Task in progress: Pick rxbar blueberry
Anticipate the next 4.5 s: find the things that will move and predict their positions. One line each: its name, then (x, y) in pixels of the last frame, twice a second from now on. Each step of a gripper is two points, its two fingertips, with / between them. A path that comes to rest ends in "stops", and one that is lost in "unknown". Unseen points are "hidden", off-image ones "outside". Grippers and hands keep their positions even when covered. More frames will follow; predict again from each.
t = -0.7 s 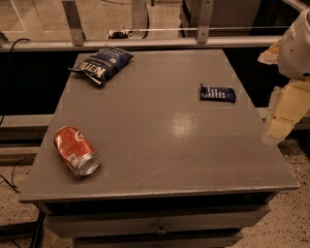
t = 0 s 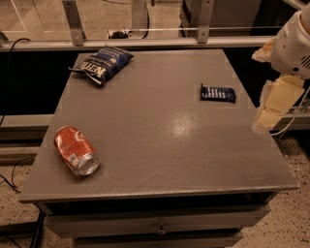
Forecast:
dark blue rxbar blueberry bar: (218, 94) (218, 94) (218, 94) (218, 94) (218, 94) (218, 94) (217, 93) (216, 92) (216, 88) (216, 85)
robot gripper: (259, 130)/(254, 56) (238, 113)/(241, 55) (225, 104)/(232, 57) (217, 102)/(227, 62) (211, 106)/(222, 71) (208, 104)/(215, 81) (207, 98)/(210, 83) (207, 91)/(209, 80) (210, 82)/(209, 75) (212, 76)/(210, 71)

